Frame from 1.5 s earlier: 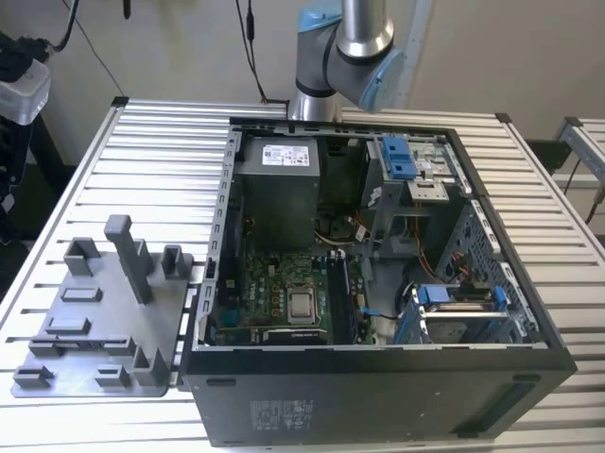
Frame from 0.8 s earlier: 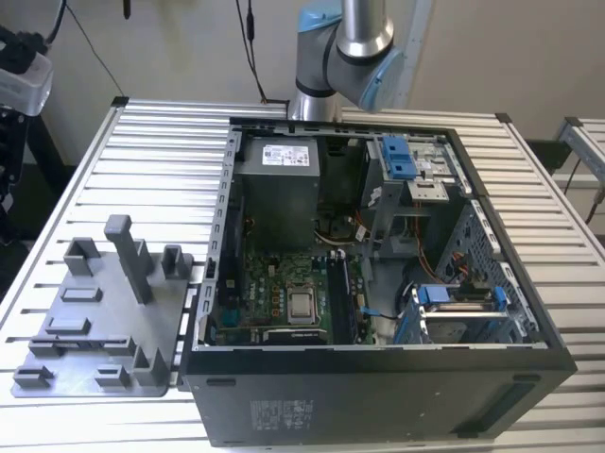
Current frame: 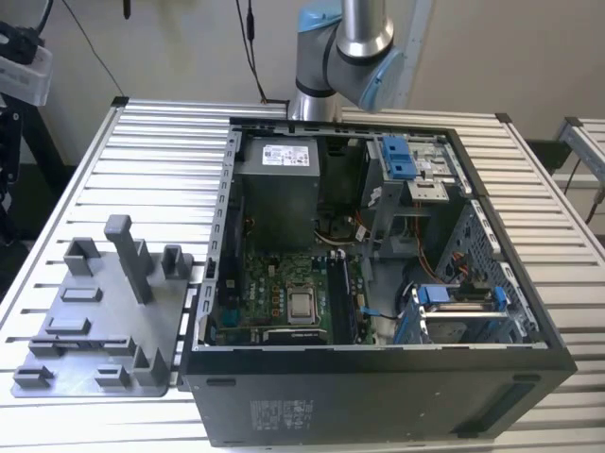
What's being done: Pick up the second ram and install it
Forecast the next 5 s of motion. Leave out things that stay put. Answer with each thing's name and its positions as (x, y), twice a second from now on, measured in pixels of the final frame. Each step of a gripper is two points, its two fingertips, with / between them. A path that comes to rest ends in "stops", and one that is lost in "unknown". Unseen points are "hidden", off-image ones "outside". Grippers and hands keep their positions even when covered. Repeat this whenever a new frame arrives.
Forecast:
black robot gripper: (22, 235)/(1, 257) (26, 233)/(3, 257) (29, 231)/(5, 257) (33, 229)/(8, 258) (33, 229)/(8, 258) (33, 229)/(8, 258) (33, 229)/(8, 258) (34, 230)/(8, 258) (36, 232)/(11, 261) (40, 235)/(15, 264) (43, 238)/(18, 267)

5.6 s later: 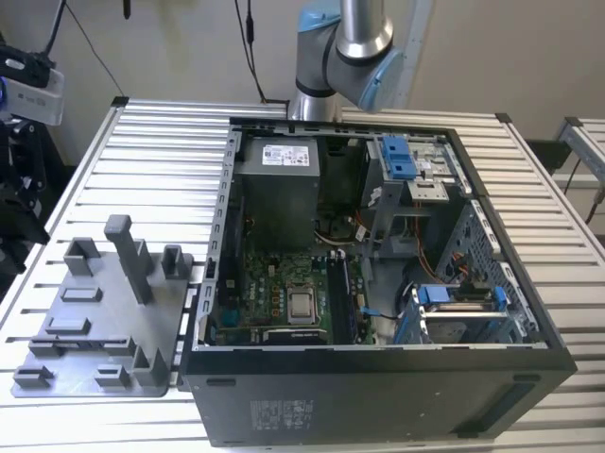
black robot gripper: (46, 242)/(23, 271) (47, 242)/(23, 272) (49, 245)/(25, 274) (51, 249)/(28, 278) (53, 251)/(30, 281) (55, 255)/(32, 284) (57, 260)/(35, 288) (59, 262)/(37, 291) (61, 265)/(39, 293) (62, 268)/(42, 296) (64, 271)/(44, 299)

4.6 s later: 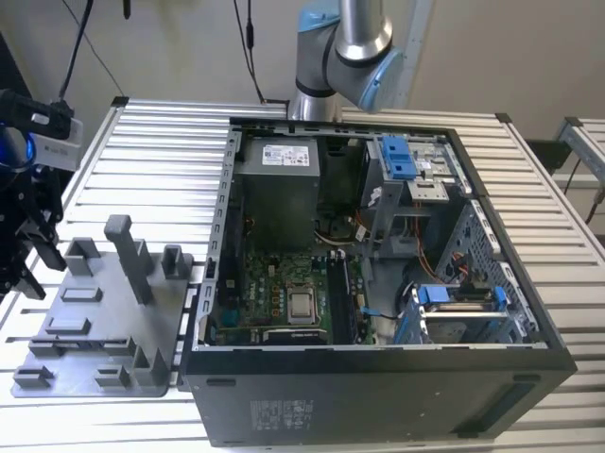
black robot gripper: (63, 269)/(43, 297) (65, 271)/(45, 299) (66, 273)/(46, 301) (68, 275)/(48, 303) (69, 277)/(50, 305) (71, 279)/(51, 307) (72, 281)/(53, 309) (73, 283)/(54, 312) (75, 286)/(57, 314) (77, 290)/(60, 318) (80, 294)/(63, 322)

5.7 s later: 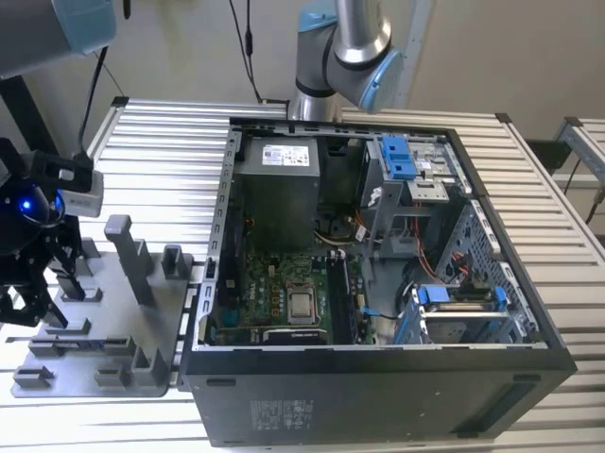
black robot gripper: (82, 298)/(65, 327) (84, 301)/(67, 329) (85, 303)/(69, 331) (86, 305)/(70, 333) (88, 307)/(72, 334) (89, 310)/(74, 337) (90, 312)/(75, 339) (90, 314)/(76, 342) (90, 316)/(77, 344) stops

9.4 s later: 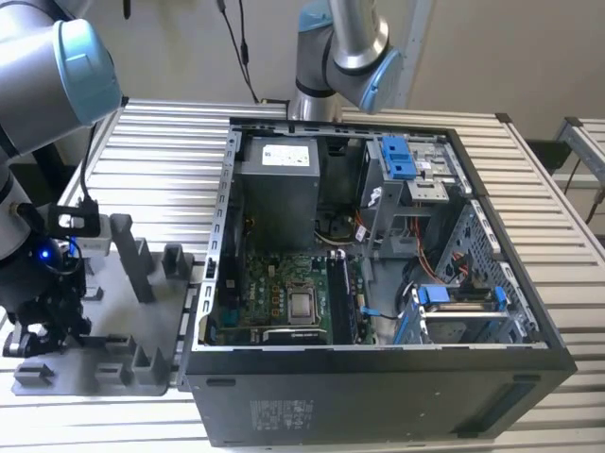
black RAM stick: (80, 342) (81, 339) (81, 338) (81, 338) (81, 338) (81, 338) (80, 336) (77, 333) (74, 330) (72, 327) (69, 324)
black robot gripper: (87, 333)/(81, 345) (86, 336)/(82, 342) (85, 337)/(82, 341) (85, 337)/(82, 341) (85, 337)/(82, 341) (85, 336)/(82, 340) (83, 334)/(81, 338) (81, 330)/(78, 335) (78, 327)/(75, 332) (76, 324)/(73, 329) (74, 321)/(71, 326)

